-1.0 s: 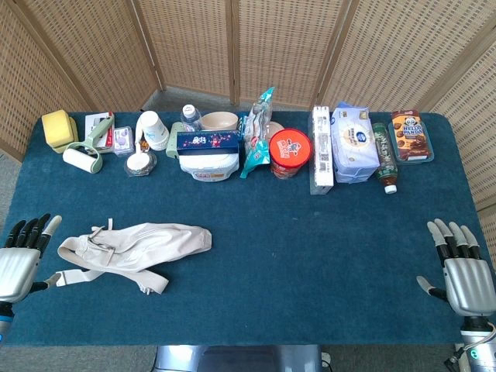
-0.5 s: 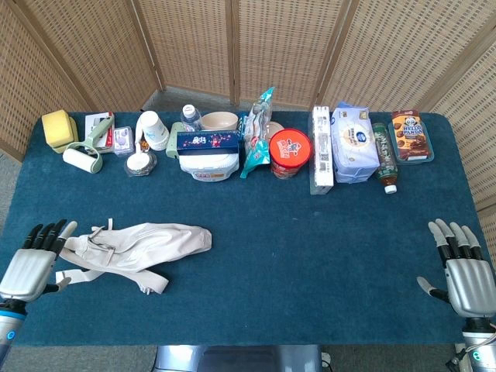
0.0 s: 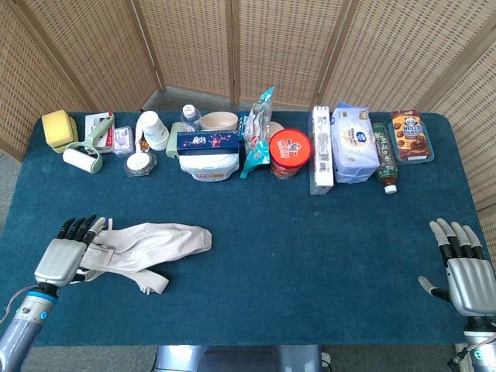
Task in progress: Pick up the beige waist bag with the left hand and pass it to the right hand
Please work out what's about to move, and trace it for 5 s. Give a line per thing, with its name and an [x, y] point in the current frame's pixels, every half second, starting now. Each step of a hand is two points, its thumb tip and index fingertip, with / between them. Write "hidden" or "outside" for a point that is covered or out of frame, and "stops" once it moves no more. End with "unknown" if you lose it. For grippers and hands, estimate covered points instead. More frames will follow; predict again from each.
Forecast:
beige waist bag: [136, 250] [136, 250] [140, 253] [165, 250] [203, 246] [244, 249] [269, 249] [281, 249] [282, 252] [283, 251] [288, 245]
left robot hand: [95, 273]/[103, 219] [105, 270]/[115, 218] [107, 261]/[111, 239] [123, 252]/[130, 230] [160, 243]/[167, 221] [206, 244]/[213, 221] [237, 245]/[243, 223] [249, 246]/[254, 224] [253, 249]/[258, 226] [251, 255]/[262, 216] [224, 248]/[238, 184]
right robot hand: [420, 277]/[432, 222] [419, 277]/[431, 223] [419, 279]/[431, 224] [402, 284]/[408, 229] [373, 283]/[373, 227] [344, 280]/[342, 222] [328, 285]/[323, 226] [315, 285]/[309, 227] [314, 278]/[308, 234] [321, 271]/[316, 239] [331, 265]/[325, 233]

